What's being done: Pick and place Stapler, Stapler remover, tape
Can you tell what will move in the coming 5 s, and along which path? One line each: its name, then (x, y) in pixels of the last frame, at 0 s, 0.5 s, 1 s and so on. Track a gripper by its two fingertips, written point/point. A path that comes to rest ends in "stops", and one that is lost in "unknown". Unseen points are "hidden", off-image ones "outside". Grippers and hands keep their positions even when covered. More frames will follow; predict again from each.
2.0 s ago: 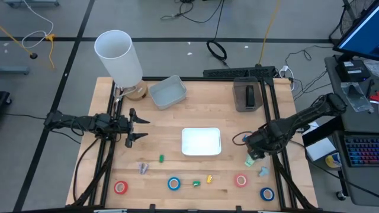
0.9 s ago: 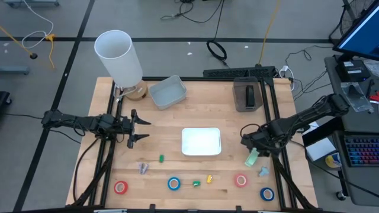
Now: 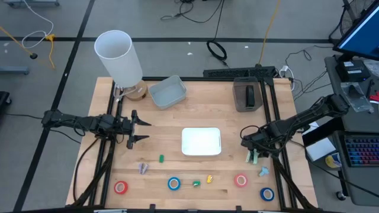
mint green stapler: (252, 156) (256, 159) (259, 162) (258, 160) (251, 151) (241, 119) (241, 92) (243, 92) (244, 93) stops
robot's right gripper: (253, 155)/(258, 158) (257, 160)/(260, 161) (260, 163)/(264, 164) (259, 161)/(263, 162) (253, 155)/(256, 156) (240, 120)/(243, 121) (244, 93)/(247, 93) (244, 92)/(247, 91) (243, 95)/(247, 94) stops

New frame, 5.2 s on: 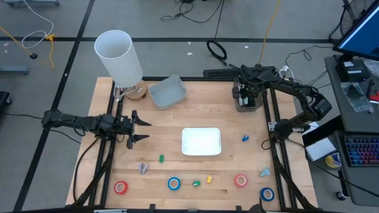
robot's right gripper: (243, 97)/(247, 97) (243, 98)/(246, 98) (241, 101)/(245, 101) (240, 100)/(244, 100) (240, 100)/(244, 100) (239, 100)/(243, 99) (242, 102)/(245, 102) (239, 103)/(245, 103) (236, 97)/(240, 97) (240, 111)/(240, 111) (246, 137)/(246, 137)

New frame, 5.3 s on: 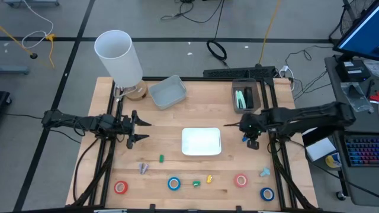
robot's right gripper: (244, 137)/(244, 137) (248, 137)/(248, 137) (248, 142)/(249, 142) (246, 142)/(250, 142) (239, 137)/(245, 139) (236, 136)/(241, 138) (231, 127)/(235, 130) (242, 137)/(247, 141) stops

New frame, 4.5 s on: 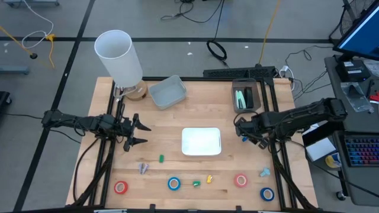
dark blue staple remover: (245, 138) (245, 138) (245, 138) (245, 138) (245, 139) hidden hidden (243, 86) hidden hidden hidden
robot's right gripper: (246, 135)/(250, 139) (244, 136)/(248, 140) (244, 136)/(248, 140) (244, 136)/(248, 140) (245, 137)/(248, 139) (242, 133)/(244, 135) (236, 97)/(237, 97) (241, 84)/(243, 84) (237, 86)/(239, 86) (238, 88)/(240, 88) (239, 88)/(242, 88)

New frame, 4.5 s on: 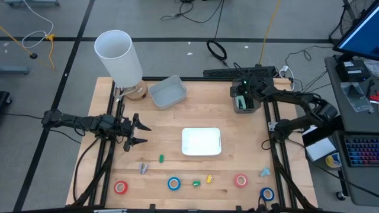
robot's right gripper: (238, 88)/(240, 88) (239, 88)/(242, 88) (238, 87)/(242, 87) (220, 105)/(222, 103) (214, 143)/(214, 138) (207, 162)/(205, 156) (210, 182)/(207, 176) (214, 182)/(210, 176) (214, 183)/(207, 176) (212, 182)/(206, 175) (211, 181)/(206, 175)

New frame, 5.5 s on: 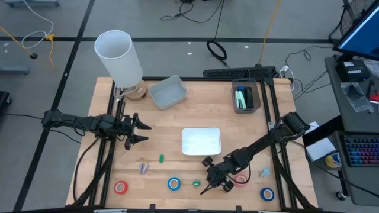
yellow staple remover: hidden (211, 169) hidden hidden hidden hidden hidden hidden hidden hidden (245, 96)
robot's right gripper: (210, 180)/(208, 177) (211, 169)/(209, 166) (230, 97)/(232, 95) (240, 75)/(242, 73) (244, 82)/(246, 81) (244, 93)/(246, 91) (244, 98)/(246, 97) (242, 96)/(245, 95) (240, 96)/(245, 94) (229, 104)/(232, 100) (220, 147)/(218, 141)

